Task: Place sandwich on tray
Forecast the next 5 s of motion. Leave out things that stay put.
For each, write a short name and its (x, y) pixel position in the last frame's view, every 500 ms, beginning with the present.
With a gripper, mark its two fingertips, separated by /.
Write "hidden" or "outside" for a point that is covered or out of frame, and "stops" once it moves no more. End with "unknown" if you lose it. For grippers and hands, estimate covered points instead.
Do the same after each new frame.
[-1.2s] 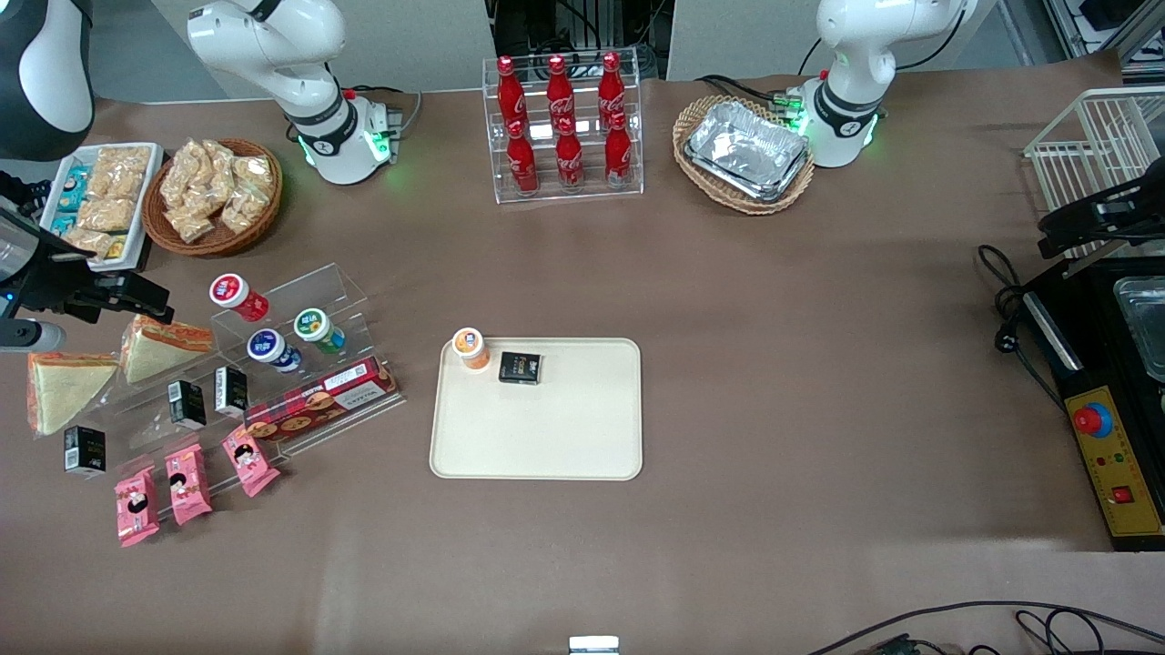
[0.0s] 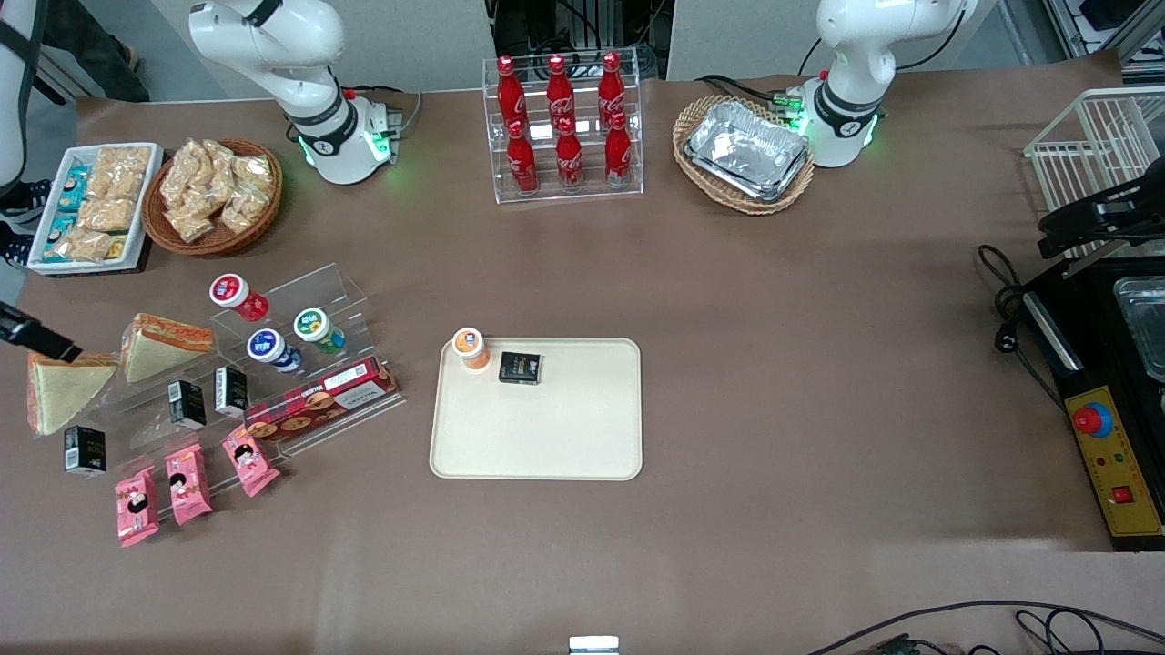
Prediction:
wrapped triangular sandwich: (66, 388) (66, 388) (66, 388) (66, 388) (66, 388) (61, 386) (53, 382) (45, 379) (155, 381) (320, 386) (451, 408)
black two-finger gripper: (82, 355)/(80, 348) (50, 366)/(49, 359) (19, 376)/(19, 371) (38, 389)/(20, 363) (62, 398)/(27, 358) (67, 396)/(35, 364) (59, 389)/(36, 367) (51, 382)/(36, 371) (155, 391)/(146, 376) (309, 412)/(308, 389) (437, 439)/(439, 411)

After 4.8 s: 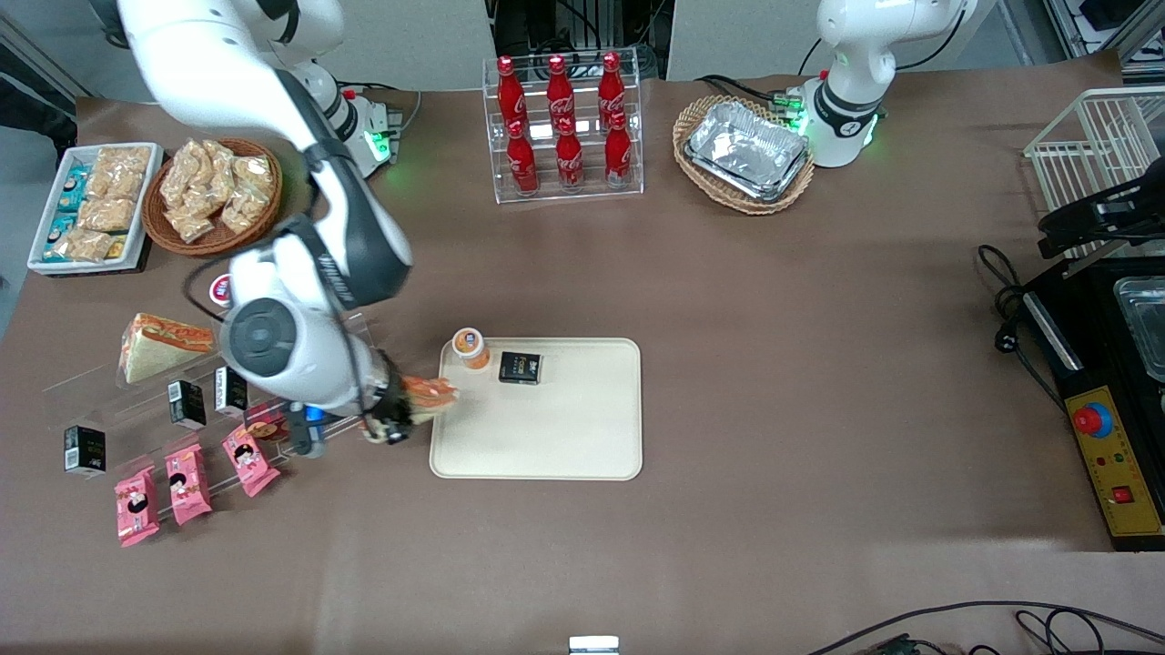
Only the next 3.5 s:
wrapped triangular sandwich: (419, 400) (488, 425) (519, 445) stops
black two-finger gripper: (404, 433)/(408, 404) (471, 451)/(475, 425) (500, 466)/(506, 440) (503, 476)/(510, 442) (496, 487)/(506, 431) (440, 483)/(446, 425) (305, 457)/(307, 423) (182, 433)/(180, 420)

